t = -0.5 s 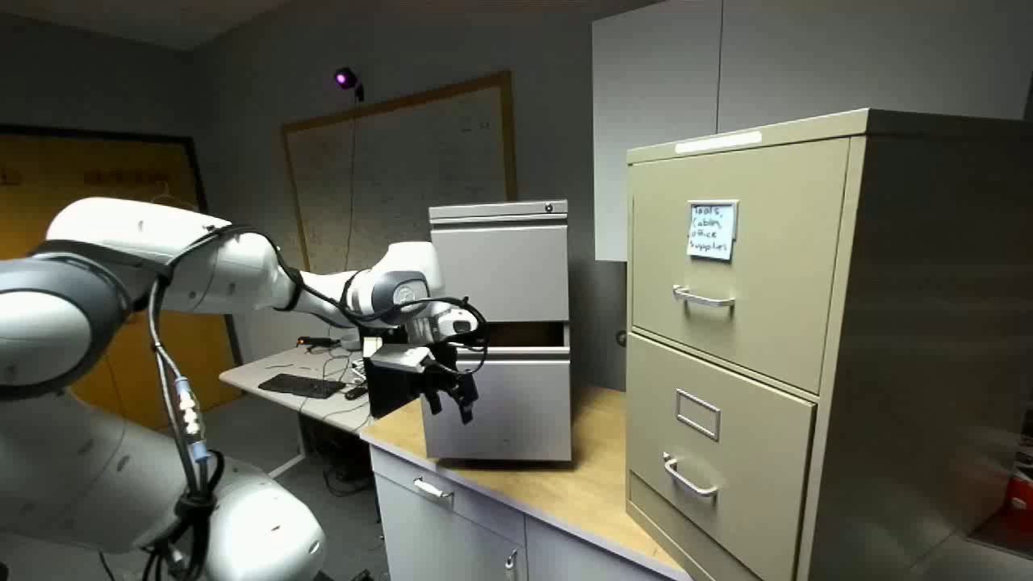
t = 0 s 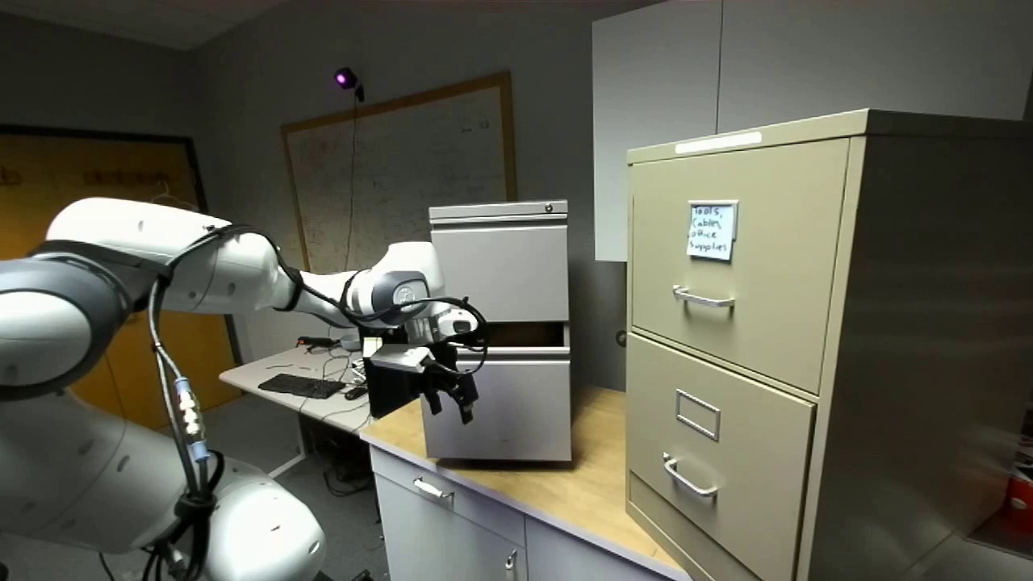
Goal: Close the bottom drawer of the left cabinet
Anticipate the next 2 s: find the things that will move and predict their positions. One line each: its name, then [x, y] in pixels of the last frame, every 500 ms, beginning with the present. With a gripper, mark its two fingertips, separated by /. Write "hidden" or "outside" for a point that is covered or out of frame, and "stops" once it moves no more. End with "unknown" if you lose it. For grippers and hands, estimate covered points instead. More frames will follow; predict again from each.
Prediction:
robot gripper: [436, 412]/[467, 421] [452, 406]/[482, 416] [497, 400]/[515, 407] [520, 375]/[543, 370] [529, 365]/[549, 357]

